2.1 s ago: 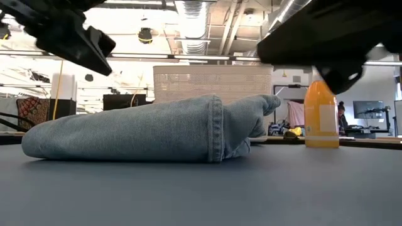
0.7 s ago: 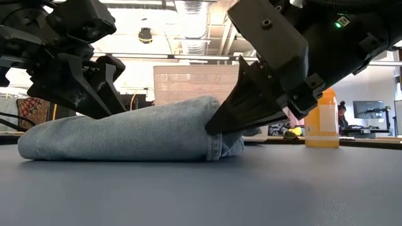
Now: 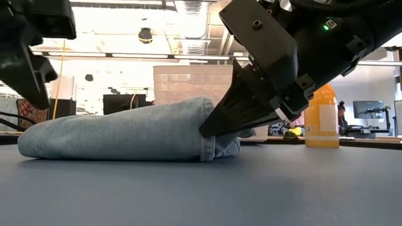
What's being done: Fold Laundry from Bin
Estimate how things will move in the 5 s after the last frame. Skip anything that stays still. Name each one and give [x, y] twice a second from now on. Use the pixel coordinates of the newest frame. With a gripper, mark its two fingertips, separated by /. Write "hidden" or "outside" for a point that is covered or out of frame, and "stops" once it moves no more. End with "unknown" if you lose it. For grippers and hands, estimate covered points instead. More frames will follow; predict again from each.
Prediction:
folded blue jeans: [138, 132] [138, 132] [138, 132] [138, 132] [140, 132] [145, 132] [147, 132] [150, 131] [150, 133] [151, 134] [152, 135]
robot's left gripper: [47, 104]/[37, 93] [28, 131]/[22, 120] [46, 128]/[41, 117] [46, 138]/[45, 136] [45, 128]/[45, 128] [48, 128]/[48, 128] [49, 128]/[49, 128] [50, 125]/[50, 125] [44, 127]/[39, 124] [121, 68]/[119, 63] [151, 123]/[152, 124]
robot's right gripper: [204, 130]/[206, 130] [204, 132]/[205, 132] [203, 131]/[204, 132] [203, 131]/[204, 132] [217, 147]/[218, 147] [230, 133]/[230, 133] [247, 133]/[248, 133] [275, 120]/[270, 130] [146, 96]/[147, 96] [150, 137]/[150, 137] [178, 90]/[179, 90]

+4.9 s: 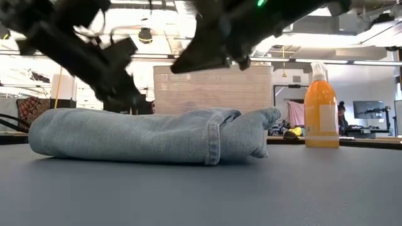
folded blue jeans: [151, 135] [152, 138] [154, 137] [155, 137] [157, 137] [159, 137] [160, 138] [161, 138] [153, 138] [101, 135] [71, 133]
robot's left gripper: [150, 111]/[152, 111] [146, 140]/[147, 140] [153, 87]/[153, 87] [117, 127]/[117, 127] [137, 85]/[137, 85] [147, 124]/[147, 124] [146, 123]/[146, 123] [113, 37]/[113, 37] [60, 10]/[60, 10] outside outside
robot's right gripper: [175, 72]/[175, 72] [185, 153]/[186, 153] [188, 98]/[189, 98] [210, 132]/[210, 132] [208, 87]/[209, 87] [186, 86]/[186, 86] [191, 122]/[191, 122] [195, 84]/[196, 84] [174, 139]/[175, 139] [127, 139]/[127, 139] [93, 135]/[94, 135]

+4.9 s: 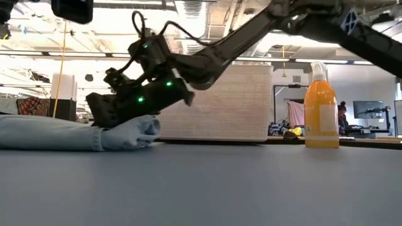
pink woven garment: hidden hidden hidden hidden hidden hidden hidden [221, 50] [239, 44] [265, 70] [292, 96]
robot's left gripper: outside outside outside [94, 42]/[94, 42] [119, 80]/[119, 80] [121, 84]/[121, 84] [123, 83]/[123, 83] [130, 67]/[130, 67] [133, 69]/[133, 69] [136, 71]/[136, 71] [162, 75]/[161, 74]
robot's right gripper: [96, 138]/[96, 137] [101, 127]/[101, 127] [108, 34]/[108, 34] [199, 48]/[201, 49] [219, 81]/[221, 79] [219, 100]/[220, 96] [218, 33]/[218, 33] outside outside outside outside

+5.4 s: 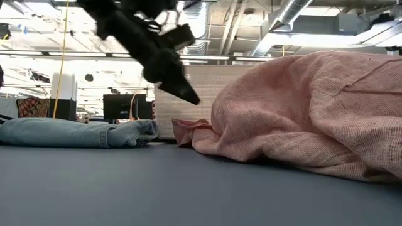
pink woven garment: [313, 117] [316, 114] [313, 110] [304, 107] [294, 104] [283, 108] [281, 114] [281, 114] [281, 114] [281, 113] [278, 102]
robot's left gripper: [199, 102]/[200, 104] [197, 123]/[198, 133] [192, 121]/[192, 121] [185, 78]/[185, 78] outside outside [143, 9]/[143, 9] [114, 86]/[109, 86] [108, 119]/[95, 124] [120, 118]/[119, 118] [148, 9]/[148, 9]
robot's right gripper: outside outside outside outside outside [298, 74]/[301, 74] [269, 105]/[279, 109] [265, 111]/[270, 115] [268, 113]/[268, 113] [270, 104]/[270, 105] [293, 65]/[294, 66]

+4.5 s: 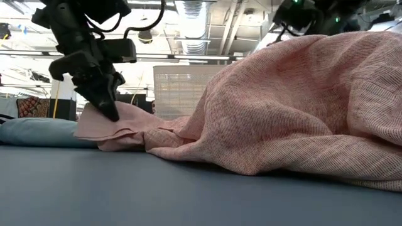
pink woven garment: [281, 113] [278, 102] [271, 102] [271, 100] [249, 99] [204, 115] [175, 102] [147, 116] [141, 127] stops
robot's left gripper: [120, 118]/[119, 118] [148, 9]/[148, 9] [135, 19]/[135, 19] [135, 21]/[135, 21] outside outside outside outside [80, 17]/[80, 17] [82, 12]/[82, 12] [83, 12]/[83, 12]
robot's right gripper: [270, 104]/[270, 105] [293, 65]/[294, 66] [261, 89]/[270, 104] [259, 114]/[268, 129] [277, 55]/[277, 55] outside outside [384, 73]/[384, 73] outside/[394, 100] outside/[380, 138] [399, 180]/[381, 169]

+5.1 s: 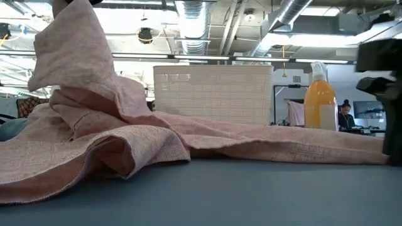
pink woven garment: [141, 129] [163, 109] [184, 89] [189, 94] [191, 106] [188, 120] [177, 133] [168, 142] [164, 146] stops
robot's left gripper: [85, 10]/[85, 10] outside outside outside outside outside [140, 10]/[140, 10] [81, 36]/[81, 36] [74, 39]/[68, 29] [99, 59]/[93, 53] outside
robot's right gripper: [380, 168]/[376, 165] [347, 23]/[347, 23] outside outside outside [296, 14]/[296, 13] [299, 30]/[299, 30] [379, 90]/[378, 91] outside/[393, 96] [321, 78]/[316, 81] [305, 123]/[298, 123]

